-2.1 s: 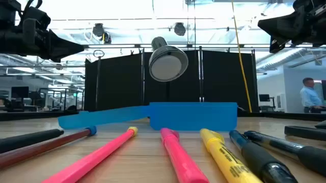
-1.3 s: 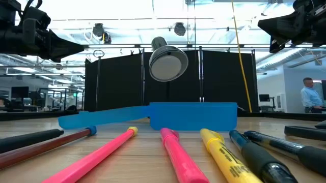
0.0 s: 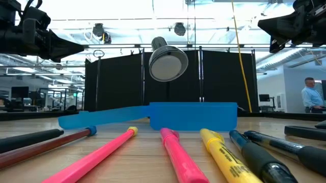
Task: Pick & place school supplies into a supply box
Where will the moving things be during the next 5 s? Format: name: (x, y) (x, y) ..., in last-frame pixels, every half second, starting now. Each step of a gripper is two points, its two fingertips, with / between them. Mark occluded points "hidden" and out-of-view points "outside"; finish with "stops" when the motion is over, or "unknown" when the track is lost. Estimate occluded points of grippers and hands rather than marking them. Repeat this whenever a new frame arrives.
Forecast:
dark red pencil with blue end: (45, 147) (45, 147) (45, 147) (45, 147) (45, 147) (45, 147) (45, 147) (45, 147) (48, 151) (51, 156) (53, 158)
pink pencil with yellow end: (93, 159) (93, 159) (93, 159) (93, 159) (93, 159) (93, 159) (93, 159) (93, 159) (96, 159) (99, 159) (100, 159)
left gripper: (84, 49)/(84, 47) (84, 49)/(84, 47) (84, 48)/(84, 46) (86, 33)/(85, 30) (88, 10)/(87, 7) outside outside (0, 79)/(8, 84) (0, 104)/(7, 111) (0, 130)/(5, 138) (0, 145)/(4, 153)
right gripper: (258, 25)/(259, 21) (258, 25)/(259, 21) (258, 25)/(259, 21) (258, 26)/(259, 22) (258, 26)/(259, 22) (258, 26)/(259, 22) (258, 25)/(259, 21) (258, 20)/(261, 15) stops

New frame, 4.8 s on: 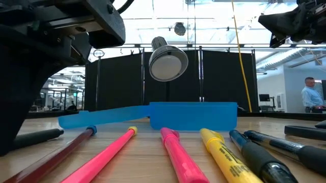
black pen: (28, 140) (31, 139) (37, 132) (74, 95) (169, 43) (176, 86) (174, 101) hidden hidden hidden hidden
left gripper: (0, 145)/(4, 154) (1, 145)/(4, 152) (7, 137)/(12, 144) (59, 96)/(66, 100) (170, 47)/(176, 45) (175, 89)/(181, 90) (173, 105)/(179, 105) (171, 117)/(180, 116) (163, 101)/(181, 98) (133, 43)/(154, 32) (49, 64)/(88, 52)

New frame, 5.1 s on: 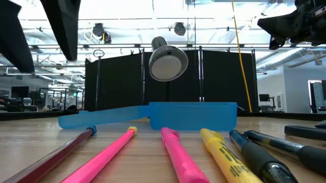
dark red pencil with blue end: (53, 158) (53, 158) (53, 158) (48, 152) (41, 145) (91, 93) (142, 42) (163, 45) (164, 86) hidden hidden
left gripper: (30, 72)/(73, 60) (61, 95)/(99, 88) (76, 102)/(109, 99) (75, 118)/(99, 117) (70, 136)/(85, 137) (116, 95)/(127, 96) (162, 55)/(170, 55) (178, 57)/(184, 56) (173, 87)/(179, 86) (170, 105)/(176, 104) (167, 111)/(175, 111)

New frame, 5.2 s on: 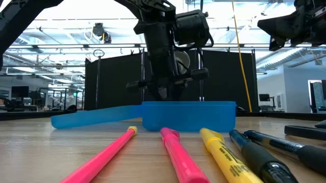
pink pencil with yellow end: (100, 159) (100, 159) (100, 159) (100, 159) (100, 159) (100, 159) (100, 159) (91, 159) (75, 145) (71, 108) (117, 106)
left gripper: (165, 113)/(176, 112) (173, 65)/(188, 59) (116, 22)/(131, 13) (109, 55)/(128, 50) (125, 103)/(144, 100) (124, 110)/(142, 107) (117, 115)/(142, 112) (110, 127)/(143, 125) (113, 127)/(134, 128) (127, 105)/(139, 105) (150, 102)/(159, 102)
right gripper: (257, 25)/(258, 21) (257, 27)/(258, 23) (257, 31)/(258, 27) (257, 30)/(258, 26) (256, 33)/(258, 29) (256, 35)/(258, 31) (256, 35)/(258, 31) (256, 35)/(258, 31) (256, 35)/(258, 31) (256, 35)/(258, 31) (257, 33)/(259, 29)

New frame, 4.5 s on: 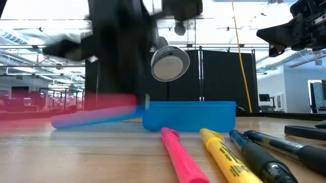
pink pencil with yellow end: (71, 108) (117, 106) (163, 104) (174, 110) (160, 121) (157, 124) stops
pink highlighter: (182, 158) (182, 158) (182, 158) (182, 158) (182, 158) (182, 158) (182, 158) (182, 158) (182, 158) (162, 158) (138, 159)
left gripper: (127, 105)/(139, 105) (150, 102)/(159, 102) (174, 100)/(180, 99) (178, 102)/(183, 101) (170, 108)/(175, 108) (163, 112)/(177, 111) (168, 69)/(185, 61) (140, 80)/(173, 65) (145, 110)/(184, 94) (148, 130)/(187, 120) (145, 147)/(183, 144)

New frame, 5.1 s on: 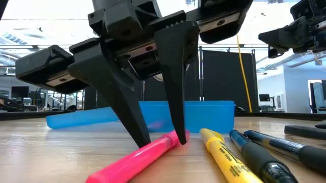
pink highlighter: (138, 160) (119, 152) (105, 146) (106, 145) (127, 106) (173, 61) (185, 93) (184, 115) (185, 123) stops
left gripper: (145, 147)/(183, 144) (106, 147)/(133, 152) (82, 147)/(98, 158) (109, 146)/(118, 154) (132, 105)/(142, 111) (174, 60)/(181, 62) (179, 90)/(190, 92) (176, 108)/(190, 107) (176, 102)/(195, 99) (185, 49)/(204, 37) (176, 25)/(193, 9)
right gripper: (258, 38)/(259, 35) (258, 38)/(259, 35) (258, 38)/(259, 35) (258, 38)/(259, 35) (258, 40)/(260, 36) (258, 40)/(260, 36) (258, 39)/(260, 35) (258, 40)/(259, 36) (258, 38)/(259, 35) (259, 19)/(261, 15) (263, 20)/(265, 16)

